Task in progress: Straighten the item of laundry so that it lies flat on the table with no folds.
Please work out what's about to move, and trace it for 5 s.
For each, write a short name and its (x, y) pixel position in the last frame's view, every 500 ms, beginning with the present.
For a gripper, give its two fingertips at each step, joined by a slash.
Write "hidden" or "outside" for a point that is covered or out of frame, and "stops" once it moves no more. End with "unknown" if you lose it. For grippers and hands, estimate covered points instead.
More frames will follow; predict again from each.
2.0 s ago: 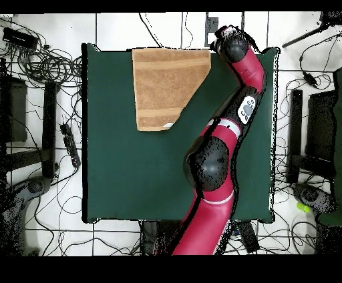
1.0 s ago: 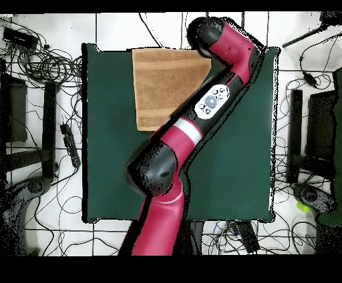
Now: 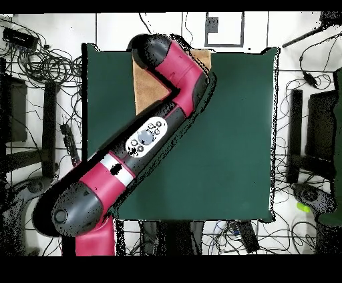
gripper: (176, 52)/(184, 61) (197, 64)/(204, 73) (206, 68)/(212, 79) (201, 64)/(208, 74) (200, 64)/(207, 73) (215, 76)/(222, 85) (218, 79)/(226, 87) (216, 76)/(225, 83) stops

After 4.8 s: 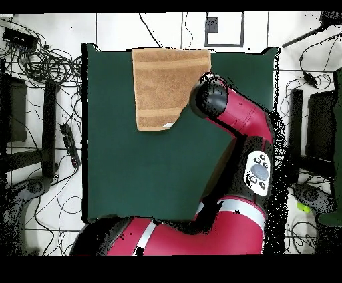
gripper: (215, 77)/(225, 84) (212, 77)/(222, 84) (212, 77)/(222, 84) (212, 77)/(222, 84) (212, 77)/(222, 84) (212, 78)/(222, 84) (212, 78)/(222, 84) (212, 79)/(222, 85) (211, 77)/(221, 83) (202, 66)/(212, 73) (195, 72)/(204, 78)

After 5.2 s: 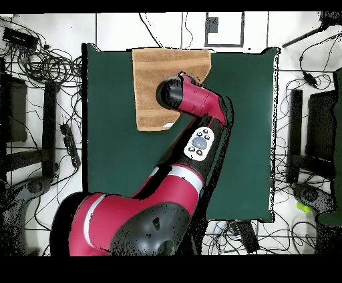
gripper: (192, 77)/(201, 84) (198, 79)/(207, 86) (205, 75)/(213, 83) (202, 76)/(211, 84) (201, 79)/(210, 87) (201, 91)/(209, 97) (203, 110)/(211, 115) (202, 107)/(209, 113) (204, 104)/(211, 110) (204, 102)/(211, 108) (200, 93)/(207, 99)

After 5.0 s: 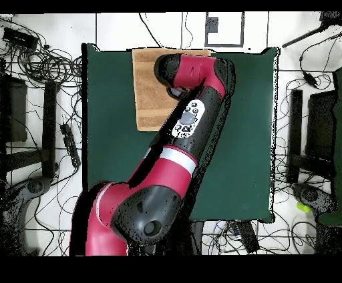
gripper: (200, 93)/(207, 99) (197, 92)/(204, 99) (194, 93)/(201, 100) (198, 96)/(204, 102) (200, 94)/(207, 101) (203, 89)/(209, 96) (204, 87)/(210, 93) (201, 86)/(207, 92) (198, 74)/(204, 82) (192, 62)/(197, 71) (186, 60)/(192, 69)

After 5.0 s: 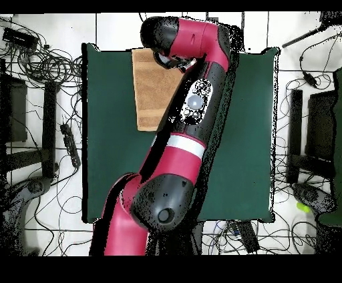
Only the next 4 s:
gripper: (186, 60)/(192, 69) (178, 59)/(184, 69) (193, 58)/(197, 70) (224, 62)/(226, 75) (219, 66)/(223, 78) (206, 69)/(210, 80) (205, 70)/(210, 80) (202, 68)/(206, 77) (201, 59)/(206, 69)

